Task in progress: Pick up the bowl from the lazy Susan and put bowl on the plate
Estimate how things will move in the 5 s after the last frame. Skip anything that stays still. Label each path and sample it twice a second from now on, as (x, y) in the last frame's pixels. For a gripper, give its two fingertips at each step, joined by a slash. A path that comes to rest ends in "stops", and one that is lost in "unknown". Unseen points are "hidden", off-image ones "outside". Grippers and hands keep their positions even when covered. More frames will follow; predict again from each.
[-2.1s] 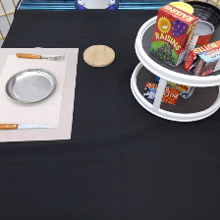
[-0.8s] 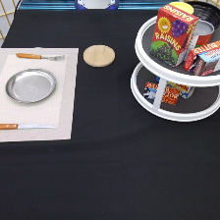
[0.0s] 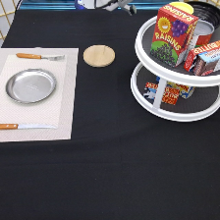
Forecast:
black bowl: (201, 16) (201, 16) (201, 16) (200, 16) (197, 16) (195, 16) (194, 15) (190, 16) (180, 19) (170, 23) (168, 25)
red raisins box: (173, 36) (173, 36) (173, 36) (175, 37) (178, 38) (181, 39) (182, 40) (190, 42) (203, 44) (216, 45) (218, 44)
green parmesan canister: (176, 24) (176, 24) (176, 24) (176, 25) (177, 26) (177, 27) (177, 28) (179, 30) (185, 35) (195, 39) (199, 39)
red-labelled tin can: (199, 36) (199, 36) (199, 36) (201, 37) (202, 37) (204, 37) (205, 37) hidden hidden (207, 29) (208, 29)
red butter box: (203, 56) (203, 56) (203, 56) (205, 56) (208, 56) (211, 55) (212, 55) (216, 54) (218, 53) hidden hidden
blue and brown box: (211, 62) (211, 62) (211, 62) (213, 62) (216, 62) (218, 61) (218, 61) hidden hidden hidden hidden
red butter box: (161, 93) (161, 93) (161, 93) (163, 94) (165, 95) (168, 96) (169, 97) (174, 98) (186, 99) (202, 98) (205, 96)
blue popcorn box: (176, 86) (176, 86) (176, 86) (176, 86) (176, 85) (176, 85) (176, 85) (177, 84) (178, 84) stops
blue and yellow pineapple can: hidden hidden hidden hidden hidden (154, 63) (154, 63) (152, 65) (150, 72) (150, 81) (152, 84)
gripper: (135, 11)/outside (137, 25)/(159, 9) (134, 36)/(156, 22) (133, 43)/(154, 31) (129, 49)/(151, 36) (125, 51)/(149, 38) (132, 37)/(154, 25) (138, 39)/(161, 31) (132, 47)/(156, 39) (134, 59)/(158, 51) (129, 54)/(154, 44)

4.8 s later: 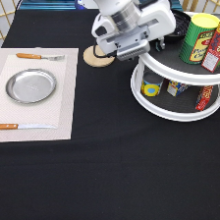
black bowl: (168, 25) (168, 25) (168, 25) (168, 25) (168, 24) (169, 22) (169, 20) (157, 9) (130, 19) (100, 35) (85, 52)
gripper: (134, 59)/(158, 50) (123, 41)/(149, 30) (120, 13)/outside (131, 22)/(157, 10) (136, 26)/(162, 20) (139, 24)/(153, 23) (147, 19)/(148, 19) outside (107, 5)/(107, 5) (79, 26)/(79, 26) (72, 42)/(72, 42)

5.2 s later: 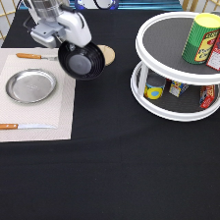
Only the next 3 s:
black bowl: (81, 60) (63, 67) (36, 60) (24, 64) (26, 69) (28, 74) (27, 78)
gripper: (70, 48)/(70, 48) (57, 56)/(57, 56) (34, 50)/(34, 50) (22, 54)/(22, 54) (24, 55)/(24, 55) (31, 66)/(31, 66) (29, 66)/(29, 67)

